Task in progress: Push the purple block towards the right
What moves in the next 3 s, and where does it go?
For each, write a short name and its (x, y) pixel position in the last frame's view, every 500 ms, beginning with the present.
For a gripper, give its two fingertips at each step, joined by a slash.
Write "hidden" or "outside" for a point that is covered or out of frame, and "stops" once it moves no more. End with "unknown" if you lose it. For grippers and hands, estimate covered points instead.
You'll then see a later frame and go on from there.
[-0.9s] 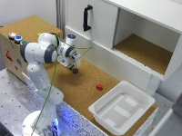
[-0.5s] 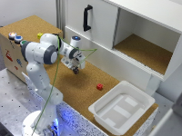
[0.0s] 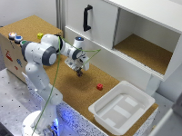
purple block: (80, 74) (82, 76) (83, 77) (83, 77) (85, 78) (89, 79) (91, 80)
gripper: (80, 68)/(80, 68) (84, 70)/(84, 70) (84, 71)/(84, 71) (81, 69)/(81, 69) (81, 72)/(81, 72) (86, 74)/(86, 74) (90, 76)/(90, 76)

